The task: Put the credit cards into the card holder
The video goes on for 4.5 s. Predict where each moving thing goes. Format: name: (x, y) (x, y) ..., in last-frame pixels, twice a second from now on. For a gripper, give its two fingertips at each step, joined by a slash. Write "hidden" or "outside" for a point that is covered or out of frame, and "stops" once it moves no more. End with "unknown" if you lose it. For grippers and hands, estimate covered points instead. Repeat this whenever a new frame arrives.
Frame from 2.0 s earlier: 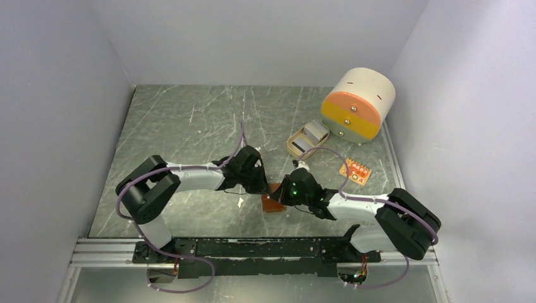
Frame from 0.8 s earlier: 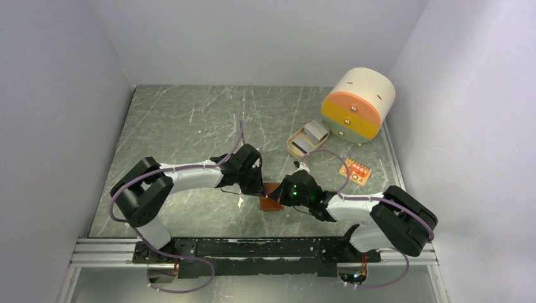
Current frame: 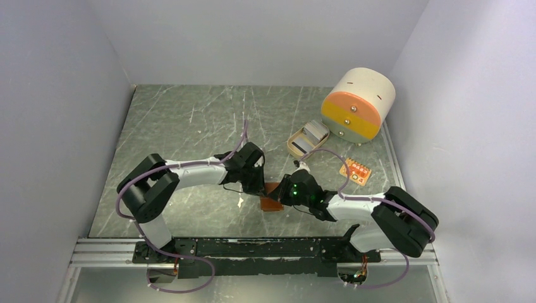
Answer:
robot's left gripper: (267, 196)/(267, 196) (270, 195)/(270, 195) (271, 195)/(271, 195) (270, 195)/(271, 195) (270, 195)/(271, 195) (270, 195)/(271, 195) (271, 196)/(271, 196) (265, 174)/(269, 174) (228, 157)/(250, 156) (215, 170)/(235, 169)
robot's right gripper: (269, 196)/(271, 196) (275, 193)/(284, 195) (274, 190)/(282, 190) (274, 190)/(280, 190) (273, 189)/(278, 189) (273, 189)/(278, 189) (273, 189)/(278, 189) (272, 186)/(281, 186) (295, 163)/(316, 166) (306, 167)/(328, 171)

